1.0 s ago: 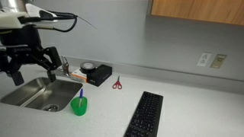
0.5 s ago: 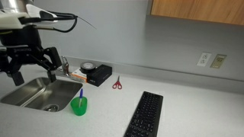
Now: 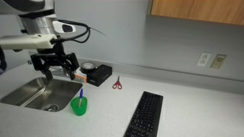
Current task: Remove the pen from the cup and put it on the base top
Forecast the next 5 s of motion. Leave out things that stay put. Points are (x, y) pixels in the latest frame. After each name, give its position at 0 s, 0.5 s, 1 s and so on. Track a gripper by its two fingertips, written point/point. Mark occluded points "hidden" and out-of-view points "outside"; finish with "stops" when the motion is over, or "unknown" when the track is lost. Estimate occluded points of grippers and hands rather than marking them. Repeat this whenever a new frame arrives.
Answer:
blue-capped pen: (80, 99) (80, 99) (80, 99) (81, 99) (81, 99) (81, 99) (82, 99) (82, 96) (88, 84) (104, 90) (102, 99)
gripper: (73, 79)/(51, 79) (84, 85)/(68, 85) (85, 85)/(68, 85) (87, 90)/(72, 90) (87, 94)/(75, 94) (84, 93)/(81, 92) (85, 91)/(83, 91) (83, 89)/(81, 89) (89, 73)/(87, 72) (110, 79)/(108, 78) (108, 93)/(106, 92)

